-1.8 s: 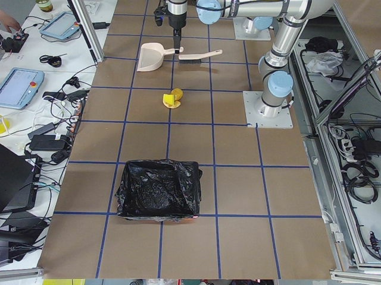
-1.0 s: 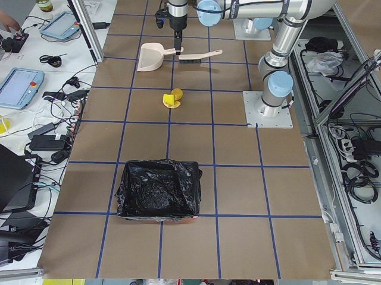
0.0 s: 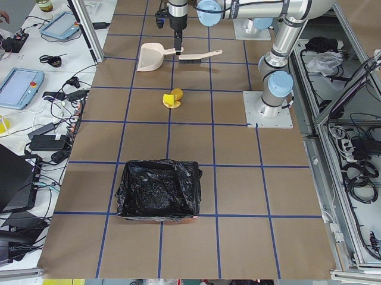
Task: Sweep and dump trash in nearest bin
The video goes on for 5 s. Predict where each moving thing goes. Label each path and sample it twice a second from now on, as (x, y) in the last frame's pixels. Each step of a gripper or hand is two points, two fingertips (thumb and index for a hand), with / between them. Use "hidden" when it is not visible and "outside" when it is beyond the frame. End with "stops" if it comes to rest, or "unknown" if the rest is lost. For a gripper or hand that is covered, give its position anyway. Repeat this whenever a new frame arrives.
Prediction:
robot's left gripper: (178, 55)/(178, 43) (178, 55)/(179, 43) (178, 55)/(179, 43) (177, 57)/(177, 45) (172, 63)/(172, 51) (160, 59)/(160, 47) (155, 52)/(157, 41) (159, 52)/(162, 42) (166, 52)/(170, 43) (172, 54)/(175, 45) (174, 55)/(177, 47)
robot's right gripper: outside outside outside (200, 13)/(197, 4) (213, 41)/(209, 32) (216, 53)/(212, 44) (217, 57)/(213, 48) (217, 57)/(215, 52) stops

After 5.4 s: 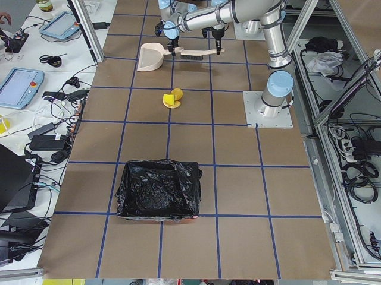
beige dustpan: (154, 56) (153, 54) (147, 51) (137, 55) (144, 78) (152, 102) (158, 122) (162, 127) (164, 129) (162, 126) (161, 125)
beige hand brush with black bristles: (199, 54) (200, 53) (201, 52) (201, 52) (200, 59) (198, 67) (196, 75) (196, 84) (194, 91) (192, 95) (188, 100)
robot's left gripper: (174, 55)/(177, 48) (175, 54)/(176, 50) (170, 50)/(172, 47) (154, 55)/(156, 51) (145, 83)/(150, 80) (154, 121)/(160, 118) (159, 143)/(166, 141) (159, 149)/(166, 149) (157, 147)/(164, 147) (153, 145)/(160, 145) (152, 143)/(158, 144)
robot's right gripper: (218, 54)/(218, 51) (218, 54)/(219, 52) (220, 56)/(221, 53) (217, 56)/(219, 54) (214, 66)/(216, 64) (211, 76)/(213, 74) (210, 82)/(213, 80) (210, 91)/(213, 88) (209, 100)/(212, 98) (209, 104)/(211, 102) (206, 110)/(208, 107)

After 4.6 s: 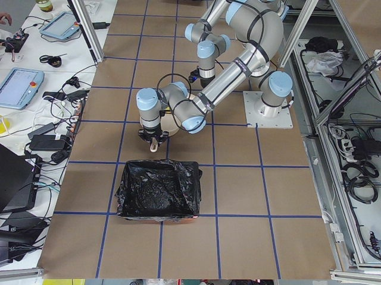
beige dustpan: (162, 126) (161, 125) (161, 125) (161, 125) (161, 125) (161, 125) (161, 125) (161, 124) (158, 122) (153, 119) (148, 116)
beige hand brush with black bristles: (192, 96) (187, 100) (185, 100) (186, 97) (187, 94) (183, 95) (176, 98) (173, 99) (175, 92) (180, 80) (186, 68)
golden oval bread roll: hidden (166, 115) (166, 116) (166, 119) (166, 122) (166, 123) (166, 123) (166, 123) (165, 121) (163, 116) (161, 112)
robot's left gripper: (153, 144)/(159, 145) (152, 143)/(158, 144) (152, 143)/(158, 143) (151, 143)/(158, 143) (151, 143)/(158, 143) (151, 143)/(158, 143) (152, 143)/(158, 143) (152, 143)/(158, 143) (151, 141)/(157, 142) (151, 139)/(157, 139) (150, 131)/(156, 131)
robot's right gripper: (208, 105)/(210, 103) (206, 110)/(207, 107) (202, 109)/(202, 107) (201, 107)/(201, 104) (208, 100)/(209, 97) (202, 97)/(203, 94) (191, 104)/(192, 101) (187, 104)/(186, 101) (189, 95)/(188, 93) (196, 81)/(196, 78) (204, 67)/(203, 65)

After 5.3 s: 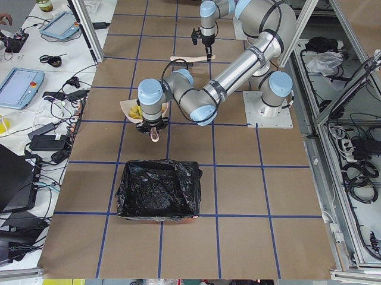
beige dustpan: (145, 114) (147, 140) (150, 166) (152, 193) (145, 200) (142, 204) (144, 204) (145, 204) (145, 200) (145, 197) (139, 174)
beige hand brush with black bristles: (189, 61) (192, 59) (195, 57) (198, 56) stops
yellow sponge piece: (142, 110) (146, 137) (150, 164) (154, 191) (147, 197) (146, 198) (149, 194) (151, 192) hidden hidden hidden
golden oval bread roll: (160, 109) (163, 135) (167, 161) (170, 187) (163, 193) (161, 193) (163, 191) (165, 189) hidden hidden hidden
curved croissant: (137, 113) (142, 144) (147, 174) (152, 204) (145, 209) (144, 208) (147, 204) (149, 201) hidden hidden hidden
robot's left gripper: (150, 134)/(157, 132) (163, 157)/(169, 152) (184, 190)/(189, 183) (189, 217)/(194, 210) (182, 227)/(187, 220) (172, 226)/(178, 221) (168, 226)/(175, 222) (167, 223)/(175, 221) (156, 218)/(166, 218) (152, 214)/(162, 216) (140, 191)/(150, 194)
robot's right gripper: (209, 61)/(209, 58) (215, 57)/(215, 55) (217, 55)/(217, 53) (217, 56)/(217, 53) (217, 56)/(217, 53) (217, 57)/(217, 54) (217, 58)/(217, 54) (215, 58)/(216, 49) (208, 46)/(209, 37) (208, 22)/(207, 13) (194, 2)/outside

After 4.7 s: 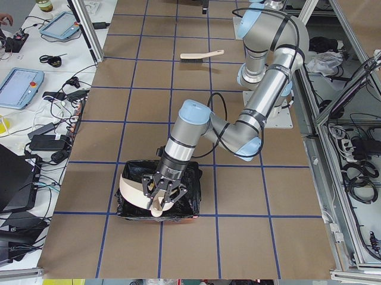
beige dustpan: (145, 195) (134, 157) (122, 123) (112, 93) (112, 70) (132, 58) (139, 56) (146, 53) (151, 53) (152, 55) (153, 56)
human hand: (5, 24)/(11, 25) (5, 24)/(11, 25) (5, 24)/(11, 26) (5, 24)/(11, 26) (6, 24)/(11, 26) (6, 24)/(12, 26) (6, 24)/(12, 26) (6, 24)/(12, 26) (5, 23)/(10, 24) (2, 22)/(8, 21) (4, 33)/(10, 33)
robot's left gripper: (148, 209)/(158, 211) (137, 172)/(148, 174) (131, 125)/(140, 124) (130, 98)/(136, 96) (142, 76)/(144, 72) (158, 60)/(160, 56) (166, 52)/(168, 48) (169, 51)/(171, 48) (173, 52)/(174, 49) stops
robot's right gripper: (203, 14)/(202, 5) outside outside outside stops

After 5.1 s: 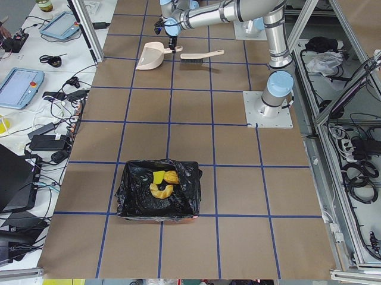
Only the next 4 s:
robot's left gripper: (174, 53)/(175, 50) (175, 53)/(176, 47) (173, 49)/(176, 40) (160, 57)/(160, 46) (153, 63)/(153, 50) (163, 63)/(162, 49) (175, 54)/(175, 42) (177, 52)/(178, 41) (177, 52)/(179, 40)

